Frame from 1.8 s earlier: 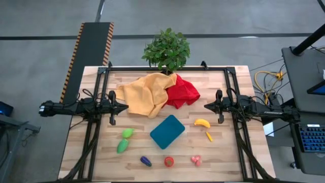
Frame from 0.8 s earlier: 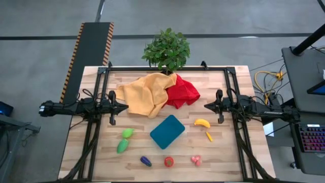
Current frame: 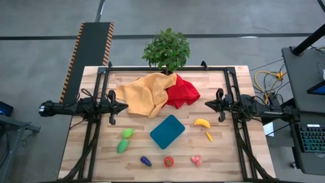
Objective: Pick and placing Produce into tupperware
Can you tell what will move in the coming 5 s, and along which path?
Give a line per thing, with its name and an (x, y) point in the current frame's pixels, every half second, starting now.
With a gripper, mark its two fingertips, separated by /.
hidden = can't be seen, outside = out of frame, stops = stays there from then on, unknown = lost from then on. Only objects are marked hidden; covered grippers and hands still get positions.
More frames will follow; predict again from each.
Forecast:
robot's left gripper: (128, 106)/(128, 106) (125, 104)/(125, 104) (125, 102)/(124, 109) (127, 101)/(126, 109) (127, 101)/(126, 109) (127, 101)/(126, 109) (127, 97)/(127, 105) stops
robot's right gripper: (205, 103)/(205, 103) (209, 105)/(209, 104) (218, 108)/(215, 100) (208, 109)/(206, 102) (207, 113)/(207, 107) (204, 121)/(205, 113) (204, 126)/(205, 118) (201, 124)/(202, 117) (202, 125)/(202, 118) stops

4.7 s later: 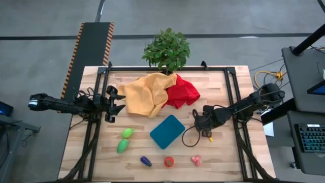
yellow toy banana: hidden hidden (193, 123) (180, 123) (172, 125) stops
robot's right gripper: (202, 125)/(202, 119) (202, 124)/(202, 120) (195, 124)/(196, 119) (179, 125)/(179, 120) (171, 128)/(171, 123) (170, 125)/(170, 120) (170, 126)/(170, 120) (170, 126)/(170, 120) (170, 126)/(170, 118) (184, 123)/(185, 115) (203, 129)/(205, 122)

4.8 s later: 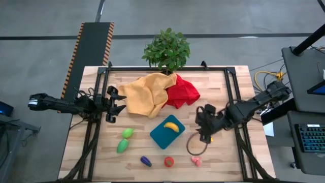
small yellow toy corn: (209, 136) hidden hidden (209, 136) (210, 136) (210, 136) (210, 136) (208, 137) (200, 135) (187, 129) hidden
robot's right gripper: (196, 129)/(198, 121) (206, 129)/(210, 122) (205, 134)/(209, 128) (205, 139)/(209, 134) (206, 138)/(210, 133) (207, 138)/(211, 133) (209, 136)/(210, 135) (207, 137)/(207, 137) (198, 135)/(198, 134) (182, 126)/(182, 125) (174, 120)/(174, 120)

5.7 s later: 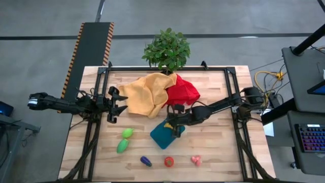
robot's right gripper: (169, 122)/(169, 121) (170, 122)/(170, 121) (172, 123)/(172, 119) (184, 140)/(184, 135) (197, 161)/(196, 155) (194, 158)/(194, 148) (194, 164)/(195, 155) (194, 163)/(194, 155) (193, 164)/(193, 156) (193, 163)/(193, 157) (191, 160)/(191, 157)

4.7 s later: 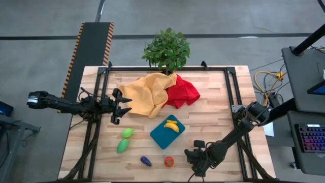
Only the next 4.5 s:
robot's right gripper: (193, 162)/(193, 158) (186, 160)/(186, 156) (175, 145)/(174, 142) (171, 124)/(170, 121) (172, 121)/(172, 118) (171, 121)/(171, 117) (171, 121)/(171, 117) (180, 126)/(180, 123) (193, 148)/(193, 144) (202, 165)/(200, 155)

